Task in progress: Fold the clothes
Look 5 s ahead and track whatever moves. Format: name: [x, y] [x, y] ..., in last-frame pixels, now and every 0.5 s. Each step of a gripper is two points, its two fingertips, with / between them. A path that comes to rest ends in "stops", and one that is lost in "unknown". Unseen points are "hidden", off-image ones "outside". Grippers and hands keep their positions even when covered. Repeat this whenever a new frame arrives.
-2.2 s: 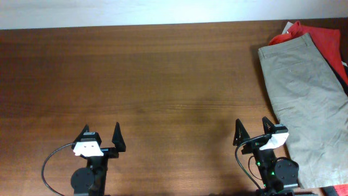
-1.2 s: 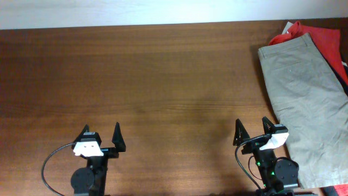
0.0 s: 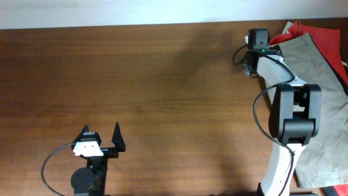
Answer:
khaki shorts: [311, 109] [311, 109] [281, 89] [218, 92] [162, 100] [162, 100] [162, 100] [156, 98] [148, 97] [162, 98] [178, 98]
left gripper: [87, 125]/[117, 122] [87, 125]/[117, 122] [87, 125]/[117, 122] [87, 125]/[117, 122] [90, 123]/[120, 121] [99, 110]/[125, 116] [92, 89]/[103, 101] [99, 81]/[107, 90] [108, 70]/[110, 75] [152, 78]/[151, 81] [190, 92]/[188, 96]
right gripper: [247, 70]/[261, 66] [253, 68]/[262, 65] [225, 50]/[233, 48] [225, 54]/[229, 46] [243, 63]/[244, 49] [293, 65]/[295, 55] stops

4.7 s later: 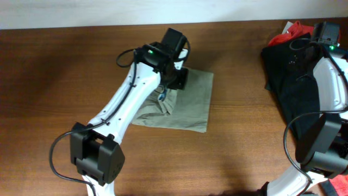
khaki shorts: [174, 100] [181, 97] [182, 96] [171, 96] [119, 97] [67, 97] [36, 89] [37, 68] [37, 55] stops
left gripper: [179, 86]/[177, 89] [198, 97]/[196, 101] [157, 80]/[157, 92] [142, 91]/[145, 97] [93, 104]/[97, 108] [45, 117]/[48, 120] [20, 114]/[24, 118] [31, 90]/[35, 94] [39, 74]/[44, 79] [41, 51]/[47, 56] [48, 28]/[55, 36]
right gripper: [293, 65]/[295, 55] [293, 65]/[295, 55] [293, 65]/[295, 55] [293, 65]/[295, 55] [293, 65]/[295, 55] [293, 65]/[295, 55] [293, 65]/[295, 55] [293, 65]/[295, 55] [293, 65]/[295, 55] [292, 64]/[295, 54] [288, 72]/[291, 60]

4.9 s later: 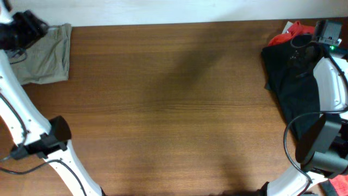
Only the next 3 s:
left gripper: [41, 22]/[48, 28] [77, 53]/[84, 66] [112, 84]/[120, 103] [112, 84]/[120, 103] [112, 84]/[120, 103] [112, 85]/[120, 105] [95, 113]/[117, 115]
right gripper: [292, 62]/[296, 52] [274, 113]/[273, 92] [257, 163]/[251, 132] [235, 120]/[265, 114] [246, 117]/[275, 116] stops

